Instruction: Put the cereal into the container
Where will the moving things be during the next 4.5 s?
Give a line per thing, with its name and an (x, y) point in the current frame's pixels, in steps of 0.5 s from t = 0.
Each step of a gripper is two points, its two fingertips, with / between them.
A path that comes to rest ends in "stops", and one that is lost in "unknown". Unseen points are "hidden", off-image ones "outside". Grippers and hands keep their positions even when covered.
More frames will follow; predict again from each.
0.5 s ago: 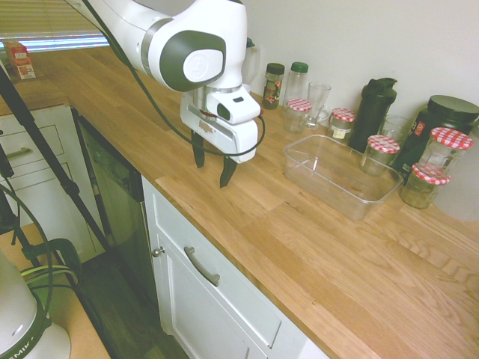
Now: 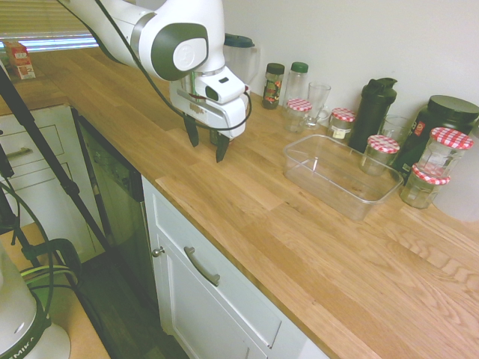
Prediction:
dark green cereal cup: (220, 132) (220, 132) (220, 132) (221, 132) (224, 132) (263, 108) (320, 122) (360, 162) (355, 174) (349, 176)
gripper: (222, 162)/(199, 147) (224, 143)/(203, 131) (228, 139)/(208, 129) (231, 140)/(211, 129) (230, 139)/(215, 130) (266, 115)/(250, 106) (336, 134)/(318, 122) (371, 174)/(352, 157) (362, 187)/(345, 171) (353, 188)/(337, 173)

